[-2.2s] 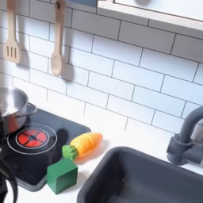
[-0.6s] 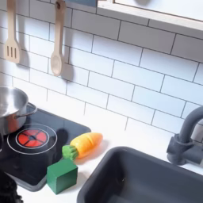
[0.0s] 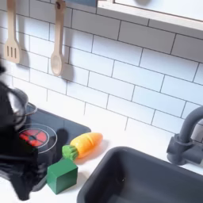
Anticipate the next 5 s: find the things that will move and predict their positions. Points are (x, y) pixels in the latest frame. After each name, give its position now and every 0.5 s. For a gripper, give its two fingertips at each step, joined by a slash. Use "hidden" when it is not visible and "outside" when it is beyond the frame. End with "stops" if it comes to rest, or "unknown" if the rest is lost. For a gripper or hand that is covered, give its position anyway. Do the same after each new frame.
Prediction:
gripper: outside/(24, 190) (9, 158)/(47, 166) (2, 127)/(39, 133) outside/(25, 119) outside/(9, 111) outside outside/(6, 93) outside/(10, 88) stops

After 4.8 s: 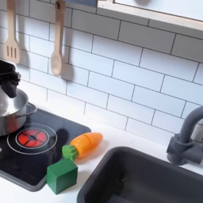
gripper: outside/(11, 88) outside/(11, 88) outside/(11, 88) outside/(11, 88) outside/(22, 81) (5, 77)/(30, 74) (13, 70)/(37, 66) (22, 64)/(45, 60) (27, 63)/(49, 58) (29, 56)/(50, 52) (34, 49)/(53, 46)

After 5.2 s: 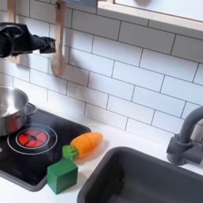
wooden spoon: (58, 40) (58, 40) (58, 40) (58, 40) (58, 40) (58, 40) (59, 40) (59, 40) (58, 40) (61, 40) (62, 40)
gripper: (31, 46)/(51, 44) (23, 33)/(44, 38) (28, 42)/(47, 47) (28, 45)/(47, 48) (34, 48)/(54, 49) (43, 53)/(62, 54) (45, 39)/(65, 40) (45, 39)/(65, 40) (44, 37)/(64, 38) (49, 37)/(62, 37) (58, 37)/(64, 37)

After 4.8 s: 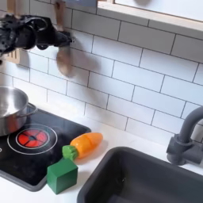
wooden spoon: (62, 40) (63, 40) (63, 40) (60, 41) (55, 41) (54, 41) (55, 40) (56, 41) (56, 41) (47, 41) (46, 55)
gripper: (55, 36)/(62, 37) (58, 37)/(63, 37) (58, 37)/(63, 37) (53, 39)/(58, 39) (48, 37)/(53, 37) (47, 35)/(52, 35) (47, 32)/(52, 32) (48, 33)/(53, 32) (49, 33)/(54, 33) (43, 22)/(47, 21) (42, 23)/(46, 22)

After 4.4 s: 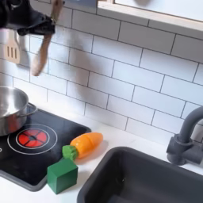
wooden spoon: (47, 39) (46, 52) (45, 66) (38, 77) (28, 85) (18, 93) (17, 94) stops
gripper: (45, 25)/(50, 24) (42, 21)/(46, 21) (37, 29)/(40, 29) (27, 42)/(27, 42) (23, 43)/(23, 43) (16, 40)/(16, 40) (7, 44)/(20, 44) outside/(25, 45) stops

